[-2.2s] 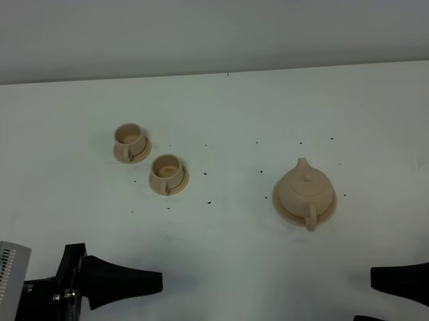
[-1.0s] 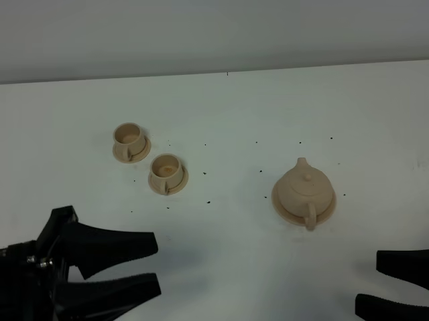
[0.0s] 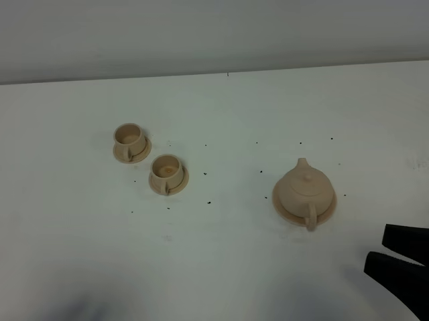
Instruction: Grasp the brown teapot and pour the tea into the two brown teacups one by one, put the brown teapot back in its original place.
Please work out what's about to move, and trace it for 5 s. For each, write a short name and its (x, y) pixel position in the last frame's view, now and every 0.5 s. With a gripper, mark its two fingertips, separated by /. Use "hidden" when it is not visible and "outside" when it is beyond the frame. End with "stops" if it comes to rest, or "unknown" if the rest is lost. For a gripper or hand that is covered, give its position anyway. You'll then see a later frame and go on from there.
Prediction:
right gripper: (384, 235)/(366, 262) (381, 240)/(364, 269) (381, 231)/(369, 257) (384, 209)/(380, 232) (386, 188)/(391, 207) (370, 185)/(385, 195) (336, 198)/(363, 196) (321, 209)/(351, 205) (310, 213)/(340, 209) (306, 214)/(334, 211) (304, 215)/(332, 211)

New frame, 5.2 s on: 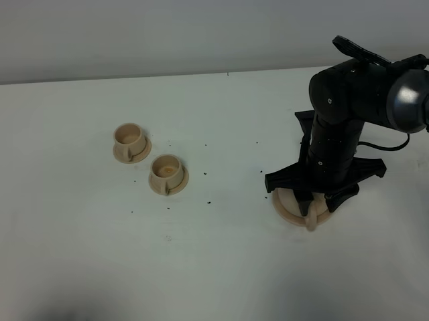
brown teapot: (306, 192) (306, 192) (306, 192) (306, 192) (306, 192) (306, 192) (306, 192) (306, 192) (306, 192) (307, 191) (314, 177)
right gripper: (304, 215)/(331, 211) (299, 214)/(330, 210) (298, 215)/(334, 212) (298, 215)/(337, 213) (297, 215)/(336, 213) (295, 215)/(335, 214) (294, 215)/(333, 215) (296, 216)/(331, 216) (305, 218)/(323, 217) (311, 218)/(321, 218) (320, 204)/(331, 202)

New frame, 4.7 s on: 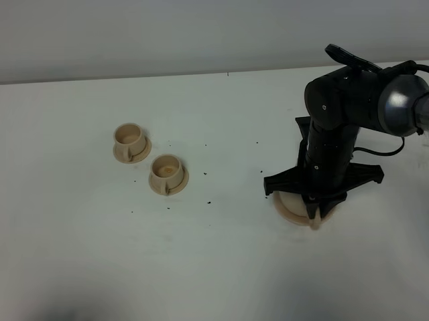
brown teapot: (308, 191) (318, 169) (306, 197) (285, 211) (282, 209) (291, 202) (290, 190) (280, 170) (238, 123) (212, 106) (178, 99)
right gripper: (312, 218)/(322, 217) (325, 195)/(335, 194) (329, 221)/(339, 214) (317, 219)/(322, 210) (317, 214)/(319, 206) (325, 208)/(327, 199) (323, 195)/(325, 187) (310, 174)/(313, 166) (262, 124)/(264, 117) (237, 110)/(239, 102) (204, 103)/(205, 96)

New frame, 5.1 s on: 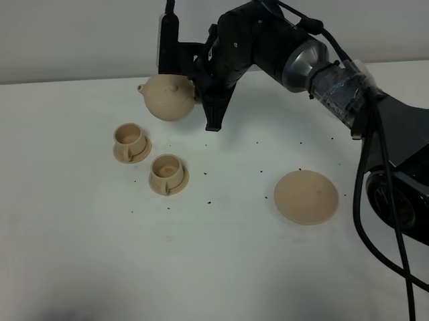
brown teapot: (170, 97) (167, 108) (168, 105) (169, 102) (162, 96) (153, 96) (153, 98) (148, 97) stops
right gripper: (196, 101)/(197, 94) (190, 108)/(191, 101) (191, 103)/(191, 97) (190, 99)/(191, 93) (183, 93)/(182, 86) (174, 91)/(173, 84) (172, 90)/(170, 84) (168, 87)/(165, 81) (163, 87)/(160, 81) stops

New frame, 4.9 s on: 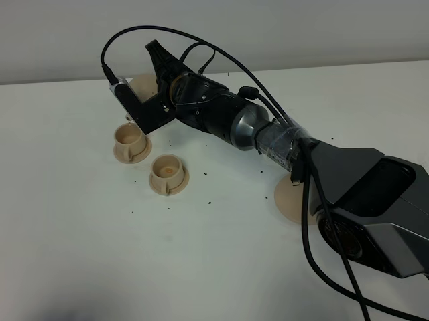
right gripper: (163, 86)/(160, 80) (163, 84)/(160, 79) (162, 83)/(158, 78) (159, 81)/(155, 76) (156, 79)/(152, 75) stops

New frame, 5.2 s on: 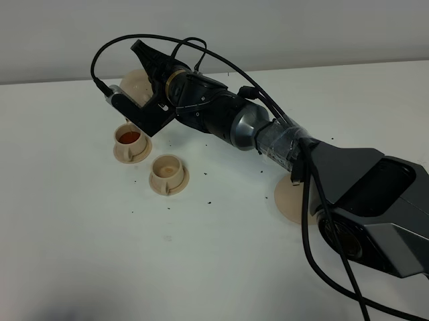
brown teapot: (140, 93) (141, 93) (141, 93) (141, 93) (141, 93) (141, 93) (141, 92) (151, 100) (163, 110) (175, 120) (184, 128)
right gripper: (156, 79)/(151, 74) (156, 79)/(151, 75) (156, 79)/(151, 75) (156, 79)/(151, 75) (156, 80)/(153, 75) (158, 81)/(154, 76) (159, 83)/(156, 77) (171, 92)/(168, 86) (185, 103)/(183, 96) (198, 114)/(198, 107) (207, 122)/(206, 114)

